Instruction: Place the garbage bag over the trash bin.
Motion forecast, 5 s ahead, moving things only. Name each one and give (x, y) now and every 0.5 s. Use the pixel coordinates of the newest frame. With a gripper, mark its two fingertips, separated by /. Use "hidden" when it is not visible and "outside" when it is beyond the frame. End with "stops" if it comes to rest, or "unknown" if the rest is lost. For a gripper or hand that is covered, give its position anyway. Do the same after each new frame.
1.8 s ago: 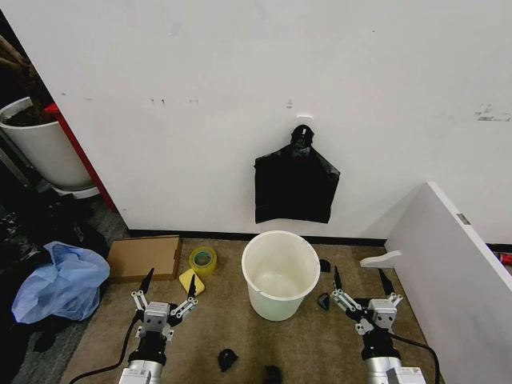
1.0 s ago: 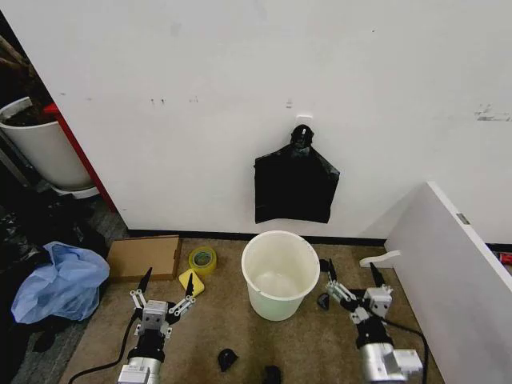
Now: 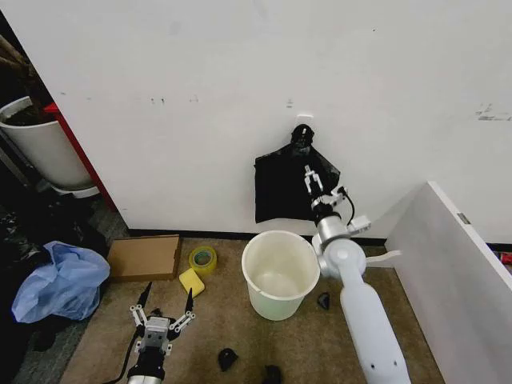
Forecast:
black garbage bag: (295, 181) (295, 181) (295, 181) (295, 181) (293, 181) (293, 188) (293, 196) (291, 203) (289, 210) (290, 208) (292, 204)
robot's left gripper: (152, 286)/(190, 291) (151, 287)/(189, 292) (150, 289)/(189, 293) (152, 291)/(191, 295) (154, 289)/(192, 293) (158, 286)/(196, 290) (159, 283)/(197, 287) (160, 283)/(197, 287) (160, 283)/(198, 288) (170, 265)/(207, 272) (219, 207)/(249, 225)
robot's right gripper: (310, 174)/(306, 156) (305, 155)/(305, 137) (304, 153)/(304, 144) (307, 153)/(307, 153) (297, 171)/(297, 171) (290, 214)/(289, 214) (286, 253)/(286, 253) (278, 283)/(278, 283) (276, 295)/(275, 295) (281, 264)/(281, 264) (273, 257)/(273, 258)

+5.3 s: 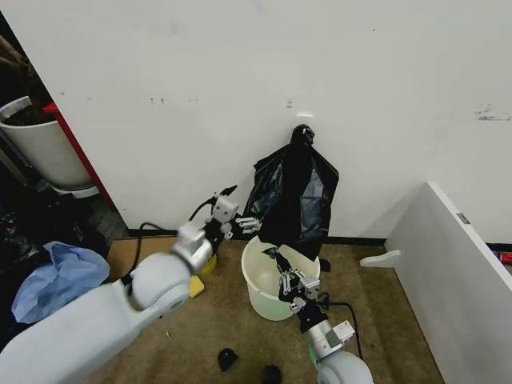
black garbage bag: (292, 204) (293, 204) (293, 203) (288, 200) (281, 195) (280, 193) (284, 196) (286, 199) (287, 207) (287, 222) (288, 234)
robot's left gripper: (237, 189)/(265, 207) (260, 189)/(282, 210) (261, 200)/(273, 213) (258, 201)/(261, 204) (254, 191)/(254, 191) (260, 192)/(261, 192) (261, 195)/(261, 195) (259, 197)/(260, 197) (255, 202)/(255, 202) (248, 218)/(248, 218) (269, 218)/(270, 218)
robot's right gripper: (276, 255)/(276, 255) (280, 255)/(279, 255) (280, 253)/(280, 253) (282, 251)/(282, 251) (295, 250)/(287, 252) (326, 225)/(300, 227) (332, 213)/(311, 212) (328, 209)/(320, 208) (318, 217)/(318, 217) (319, 236)/(319, 236) (337, 219)/(336, 219)

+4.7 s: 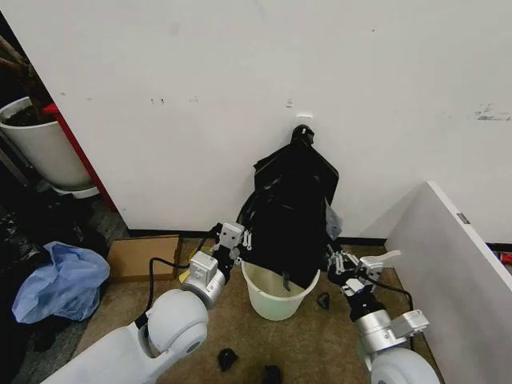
black garbage bag: (288, 230) (288, 237) (288, 245) (285, 253) (285, 262) (281, 273) (278, 279) stops
robot's left gripper: (253, 218)/(254, 218) (271, 221)/(271, 221) (263, 227)/(263, 227) (246, 233)/(246, 233) (254, 264)/(254, 264) (236, 277)/(237, 277) (231, 283)/(231, 283) (226, 282)/(226, 282) (207, 277)/(221, 279) (187, 285)/(218, 290) (203, 298)/(238, 306)
robot's right gripper: (327, 233)/(327, 233) (336, 218)/(336, 218) (318, 231)/(318, 231) (305, 244)/(305, 244) (312, 276)/(312, 276) (315, 293)/(315, 293) (310, 295)/(310, 295) (316, 295)/(316, 295) (323, 306)/(313, 305) (348, 321)/(318, 323) (356, 285)/(326, 287)

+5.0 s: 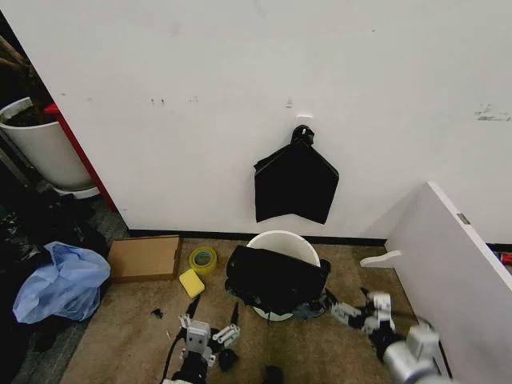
black garbage bag: (277, 281) (277, 281) (277, 281) (277, 281) (277, 281) (275, 282) (274, 280) (266, 275) (262, 276) (265, 284) (265, 289)
white trash bin: (280, 274) (280, 274) (280, 274) (280, 274) (280, 274) (278, 275) (285, 275) (283, 275) (282, 278) (284, 285) (284, 288)
robot's left gripper: (203, 298)/(238, 306) (202, 307)/(240, 313) (198, 322)/(238, 328) (174, 296)/(213, 303) (160, 295)/(198, 301) (160, 301)/(199, 307) (166, 305)/(205, 312) (155, 302)/(195, 307) (157, 302)/(197, 306) (165, 302)/(204, 306) (166, 302)/(205, 305)
robot's right gripper: (356, 285)/(326, 287) (335, 247)/(313, 253) (312, 238)/(292, 246) (311, 239)/(291, 246) (304, 243)/(294, 248) (300, 247)/(299, 247) (311, 252)/(311, 252) (316, 259)/(316, 259) (312, 274)/(312, 274) (321, 282)/(317, 280) (336, 266)/(316, 261)

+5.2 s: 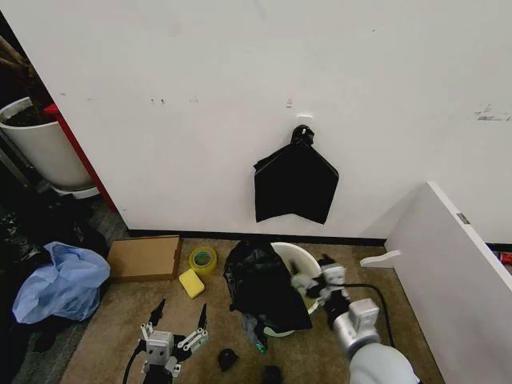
robot's left gripper: (166, 303)/(204, 307) (135, 306)/(174, 307) (142, 305)/(180, 305) (149, 298)/(186, 299) (150, 298)/(187, 299) (171, 296)/(208, 300) (197, 277)/(230, 287) (218, 279)/(248, 288) (230, 268)/(258, 276) (239, 270)/(265, 275) (243, 278)/(269, 281)
robot's right gripper: (316, 257)/(287, 265) (263, 274)/(236, 297) (249, 284)/(224, 309) (240, 286)/(231, 299) (239, 295)/(239, 295) (254, 274)/(254, 274) (261, 267)/(261, 267) (261, 268)/(260, 268) (269, 265)/(269, 265) stops

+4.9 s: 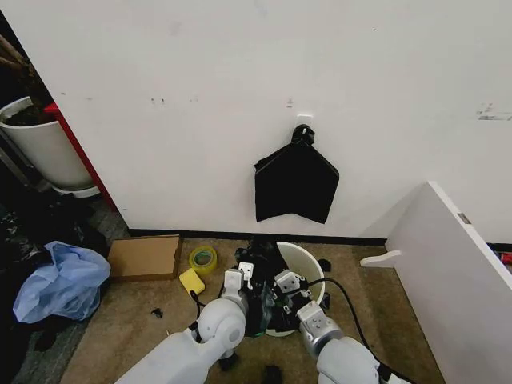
black garbage bag: (266, 285) (263, 283) (258, 277) (251, 267) (250, 266) (248, 269) (249, 280) (250, 284) (250, 283) (254, 284) (249, 284)
white trash bin: (284, 288) (284, 288) (275, 286) (259, 275) (250, 269) (246, 273) (253, 282) (256, 286) (258, 285) (257, 286) (253, 290)
robot's left gripper: (244, 277)/(270, 280) (244, 278)/(260, 280) (244, 272)/(246, 272) (225, 260)/(226, 260) (212, 258)/(213, 257) (211, 261)/(212, 261) (217, 267)/(218, 267) stops
robot's right gripper: (272, 266)/(272, 266) (273, 265)/(273, 265) (277, 264)/(277, 264) (294, 265)/(294, 265) (304, 269)/(304, 269) (287, 261)/(276, 269) (277, 247)/(257, 274) (271, 249)/(258, 274) (259, 258)/(254, 269) (257, 272)/(257, 272) (264, 245)/(264, 245)

